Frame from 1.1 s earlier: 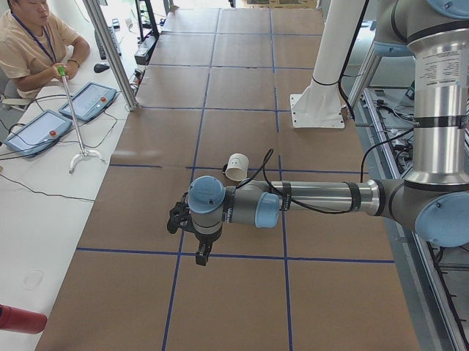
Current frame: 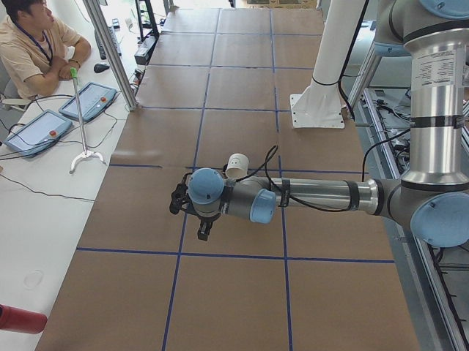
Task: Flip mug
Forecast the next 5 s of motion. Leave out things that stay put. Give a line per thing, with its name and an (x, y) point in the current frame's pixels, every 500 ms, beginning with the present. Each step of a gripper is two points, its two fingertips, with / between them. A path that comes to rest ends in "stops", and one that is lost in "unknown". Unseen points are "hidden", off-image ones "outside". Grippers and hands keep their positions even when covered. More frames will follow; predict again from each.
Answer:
white mug with black handle: (236, 167) (236, 167) (236, 167) (236, 167) (236, 167) (236, 167) (236, 167) (236, 167) (234, 151) hidden hidden
robot's left gripper: (206, 233)/(214, 208) (213, 230)/(218, 206) (223, 214)/(229, 193) (224, 198)/(226, 178) (229, 177)/(230, 157) (229, 176)/(232, 157) (230, 174)/(234, 155) (237, 165)/(239, 148) (237, 146)/(238, 140) (233, 123)/(233, 122) (227, 103)/(227, 103)

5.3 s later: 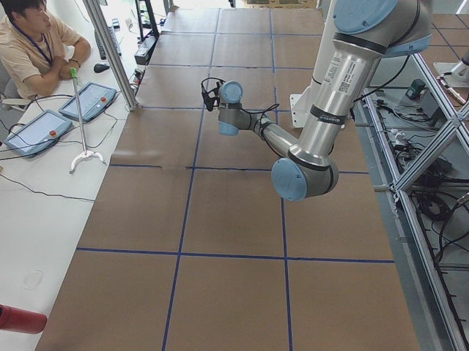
robot's left gripper: (222, 97)/(222, 96) (220, 90)/(220, 90) (230, 95)/(229, 95) (234, 100)/(233, 99) (237, 91)/(232, 82) (224, 104)/(224, 90) (205, 147)/(212, 131) (201, 228)/(210, 207) (211, 259)/(219, 234) stops

